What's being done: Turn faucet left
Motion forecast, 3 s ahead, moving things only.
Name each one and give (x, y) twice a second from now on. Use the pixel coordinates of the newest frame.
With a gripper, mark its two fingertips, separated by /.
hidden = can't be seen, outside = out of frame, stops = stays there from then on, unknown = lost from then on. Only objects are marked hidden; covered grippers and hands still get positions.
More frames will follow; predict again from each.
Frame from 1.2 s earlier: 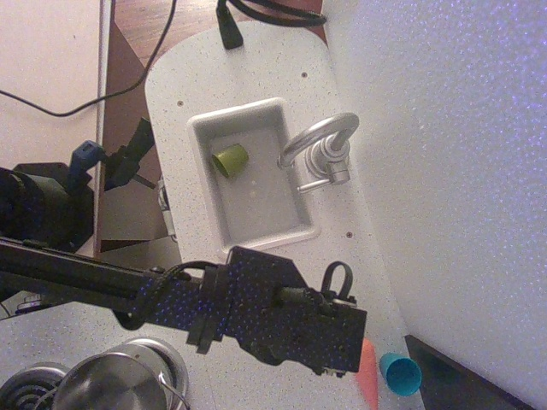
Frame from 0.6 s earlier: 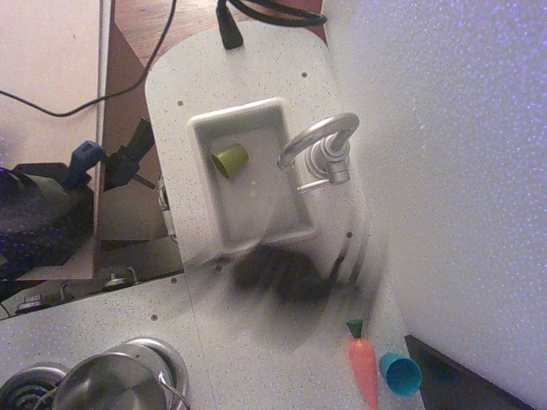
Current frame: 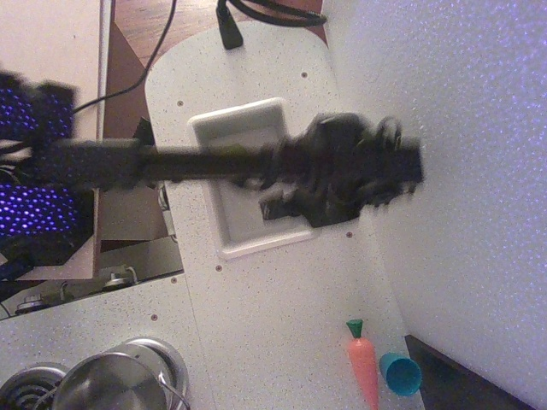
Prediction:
silver faucet: (321, 151) (321, 142) (321, 140) (322, 139) (323, 138) (329, 129) (331, 125)
black robot gripper: (239, 181)/(263, 212) (193, 135)/(217, 159) (161, 103)/(189, 105) (171, 120)/(204, 122) (200, 144)/(217, 161) (236, 123)/(259, 124) (232, 64)/(256, 51)

